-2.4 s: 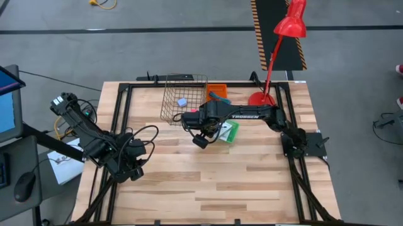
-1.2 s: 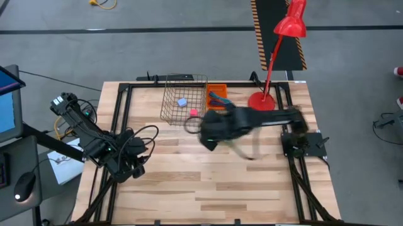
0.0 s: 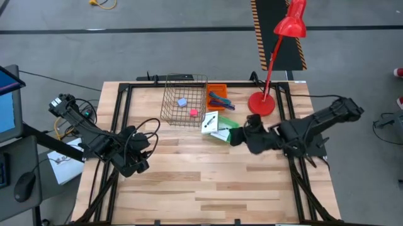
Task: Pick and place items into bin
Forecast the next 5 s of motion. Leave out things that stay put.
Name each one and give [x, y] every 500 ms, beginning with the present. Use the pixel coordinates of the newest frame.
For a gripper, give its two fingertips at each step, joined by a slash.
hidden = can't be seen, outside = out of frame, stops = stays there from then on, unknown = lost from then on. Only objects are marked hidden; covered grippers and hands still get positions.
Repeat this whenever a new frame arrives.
robot's right gripper: [230, 130]/[232, 130] [221, 120]/[229, 119] [209, 120]/[217, 119] [215, 123]/[223, 122] [216, 122]/[224, 122] [224, 119]/[229, 119] [224, 117]/[227, 118] [220, 120]/[223, 121] [221, 120]/[226, 122] [220, 120]/[225, 122] [221, 123]/[227, 125]

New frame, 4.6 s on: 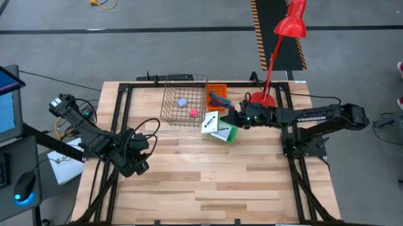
white cable box: [210, 122] [210, 122] [210, 122] [210, 120] [219, 116] [230, 117] [230, 124] [228, 127] stops
robot's left gripper: [149, 149]/[151, 154] [149, 149]/[151, 154] [149, 149]/[151, 155] [149, 150]/[151, 155] [149, 150]/[151, 155] [149, 150]/[151, 155] [149, 150]/[151, 155] [150, 148]/[152, 153] [155, 151]/[156, 157] [136, 121]/[136, 128] [139, 124]/[140, 129]
robot's right gripper: [220, 119]/[225, 121] [219, 125]/[225, 127] [211, 125]/[217, 127] [210, 125]/[214, 126] [218, 119]/[219, 119] [238, 124]/[239, 123] [237, 124]/[240, 122] [234, 127]/[240, 125] [223, 139]/[225, 135] [259, 123]/[256, 115] [272, 124]/[270, 116]

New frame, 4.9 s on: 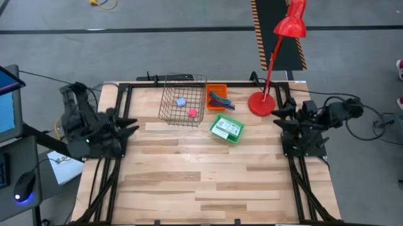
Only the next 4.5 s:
robot's left gripper: [137, 120]/[138, 125] [143, 140]/[144, 145] [143, 153]/[142, 158] [125, 168]/[119, 175] [125, 152]/[119, 158] [135, 166]/[130, 171] [142, 157]/[138, 162] stops
robot's right gripper: [272, 122]/[269, 114] [273, 145]/[268, 136] [263, 154]/[259, 146] [270, 161]/[264, 153] [273, 166]/[266, 159] [263, 160]/[258, 152] stops

